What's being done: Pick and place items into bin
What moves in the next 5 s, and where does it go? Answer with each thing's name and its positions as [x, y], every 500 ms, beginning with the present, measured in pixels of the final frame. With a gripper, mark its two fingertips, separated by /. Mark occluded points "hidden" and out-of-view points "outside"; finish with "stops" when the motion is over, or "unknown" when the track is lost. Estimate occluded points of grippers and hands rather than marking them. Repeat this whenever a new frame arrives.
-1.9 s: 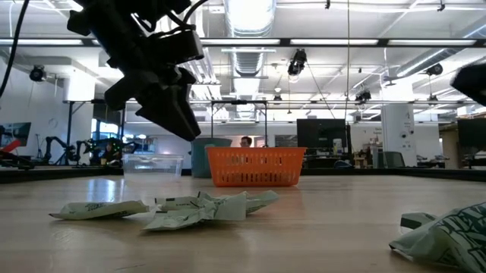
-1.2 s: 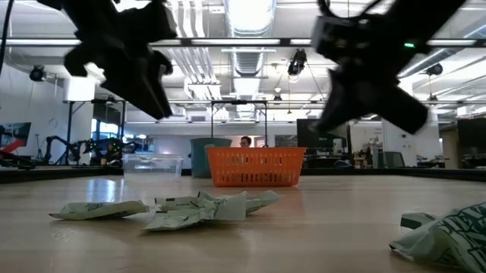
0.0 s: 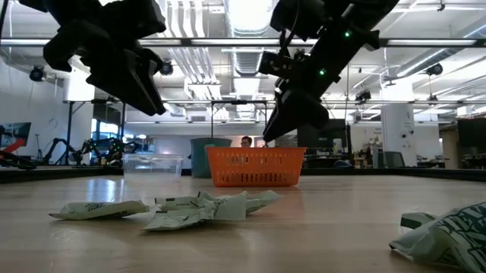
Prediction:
crumpled green sweetener packet: [264, 165] [264, 176] stops
crumpled green sweetener packet: [100, 210] [100, 210] [100, 210] [100, 210] [108, 204] [109, 200] [147, 150] [206, 112] [234, 104] [238, 126] [238, 155]
robot's left gripper: [161, 111]/[154, 112] [136, 151]/[122, 152] [141, 126]/[119, 122] [140, 172]/[112, 176] [128, 210]/[97, 219] [116, 213]/[106, 217] [155, 164]/[154, 165] [210, 105]/[209, 105] [234, 106]/[234, 106] [241, 122]/[241, 123] [241, 117]/[241, 120]
robot's right gripper: [265, 140]/[265, 136] [286, 108]/[285, 106] [303, 70]/[300, 69] [317, 50]/[314, 50] [323, 56]/[321, 56] [324, 55]/[322, 55] [328, 59]/[326, 58] [334, 58]/[332, 58] [338, 58]/[335, 58] [339, 59]/[336, 59] [345, 60]/[342, 61]

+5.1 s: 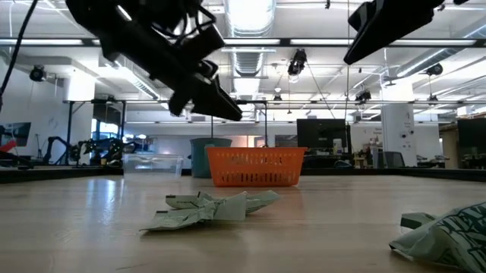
crumpled green sweetener packet: [450, 238] [450, 238] [450, 238] [437, 217] [451, 214] [451, 214] [410, 208] [374, 205] [374, 205] [357, 202] [352, 201]
crumpled green sweetener packet: [440, 227] [440, 227] [440, 227] [432, 210] [410, 227] [410, 227] [389, 224] [388, 220] stops
robot's left gripper: [237, 114]/[237, 117] [198, 90]/[193, 91] [191, 86]/[185, 88] [188, 90]/[183, 92] [180, 101]/[175, 104] [177, 107]/[171, 109] [177, 107]/[171, 110] [177, 107]/[171, 110] [177, 108]/[171, 110] [177, 108]/[170, 110] [175, 111]/[168, 114]
robot's right gripper: [350, 61]/[347, 63] [393, 59]/[384, 65] outside outside outside outside outside/[456, 244] [407, 190]/[398, 182] [405, 197]/[381, 176] [381, 208]/[353, 185] [376, 220]/[351, 204]

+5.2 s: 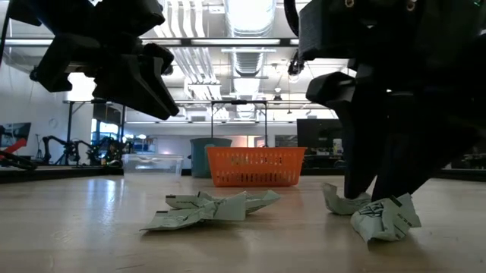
crumpled green sweetener packet: [350, 200] [341, 183] [303, 146] [266, 130] [265, 151] [266, 168] stops
crumpled green sweetener packet: [194, 203] [194, 203] [194, 203] [194, 203] [194, 203] [194, 203] [194, 203] [194, 203] [196, 202] [199, 200] [206, 190]
robot's left gripper: [174, 112]/[168, 115] [174, 112]/[168, 115] [174, 111]/[168, 114] [175, 111]/[169, 113] [175, 111]/[169, 113] [173, 101]/[163, 99] [178, 145]/[165, 147] [195, 151]/[182, 153] [190, 189]/[175, 194] [185, 198]/[170, 204] [183, 199]/[182, 200]
robot's right gripper: [377, 221]/[355, 208] [367, 207]/[363, 204] [309, 140]/[309, 139] [278, 134]/[278, 133] [278, 143]/[278, 141] [290, 110]/[290, 106] [344, 46]/[338, 48] outside stops

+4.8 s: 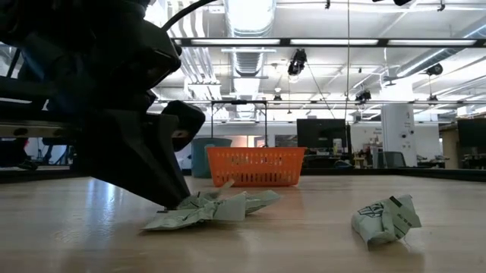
crumpled green sweetener packet: [200, 199] [214, 177] [238, 117] [244, 112] [246, 155] [246, 162] stops
robot's left gripper: [179, 202]/[175, 204] [200, 176]/[200, 176] [224, 122]/[224, 122] [236, 112]/[236, 112] [235, 114]/[235, 115] [232, 110]/[232, 114] [204, 79]/[200, 81] [201, 74]/[197, 75] [199, 77]/[195, 79] stops
robot's right gripper: outside outside outside outside outside [376, 0]/[368, 5] outside [466, 42]/[408, 57] [456, 132]/[382, 134] [420, 181]/[361, 173] [404, 211]/[356, 197]

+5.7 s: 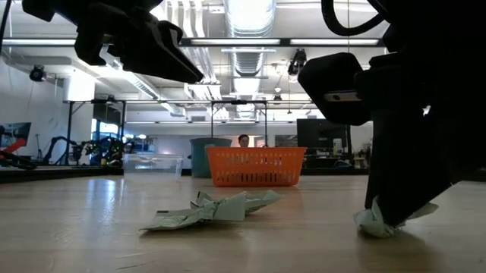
crumpled green sweetener packet: [390, 217] [349, 165] [296, 120] [281, 131] [276, 154] [275, 164] stops
robot's left gripper: [199, 78]/[195, 80] [198, 79]/[194, 81] [198, 80]/[194, 82] [197, 81]/[193, 83] [197, 81]/[193, 83] [192, 85]/[186, 87] [164, 103]/[147, 103] [162, 123]/[132, 124] [185, 184]/[158, 191] [182, 198]/[130, 206] [183, 205]/[125, 216]
robot's right gripper: [380, 214]/[378, 213] [347, 169]/[347, 169] [291, 107]/[291, 107] [271, 139]/[271, 139] [275, 147]/[275, 146] [279, 132]/[278, 126] [312, 51]/[309, 50] [338, 19]/[334, 20] stops

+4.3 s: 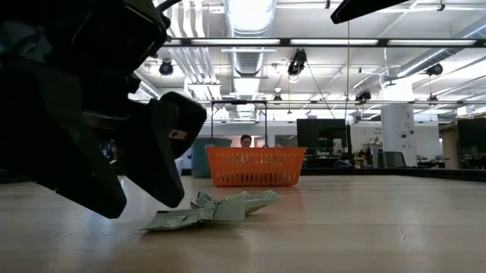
crumpled green sweetener packet: [197, 214] [194, 208] [200, 207] [231, 203] [212, 197] [202, 177] [225, 135] [235, 119] [235, 128] [235, 140] [235, 153]
crumpled green sweetener packet: [245, 202] [245, 202] [245, 202] [260, 200] [251, 199] [240, 199] [237, 198] stops
robot's left gripper: [177, 200]/[137, 207] [178, 209]/[119, 221] [183, 218]/[127, 233] [211, 229]/[181, 241] [201, 232]/[199, 233] [181, 177]/[180, 178] [207, 147]/[206, 147] [230, 123]/[230, 123] [229, 126]/[229, 126] [230, 124]/[229, 128] [185, 91]/[180, 93]
robot's right gripper: [338, 20]/[334, 21] [338, 20]/[334, 21] [338, 20]/[334, 21] [339, 22]/[335, 24] [339, 23]/[335, 24] [340, 25]/[336, 26] [340, 26]/[336, 27] [341, 29]/[337, 30] [342, 30]/[338, 31] [341, 30]/[337, 32] outside

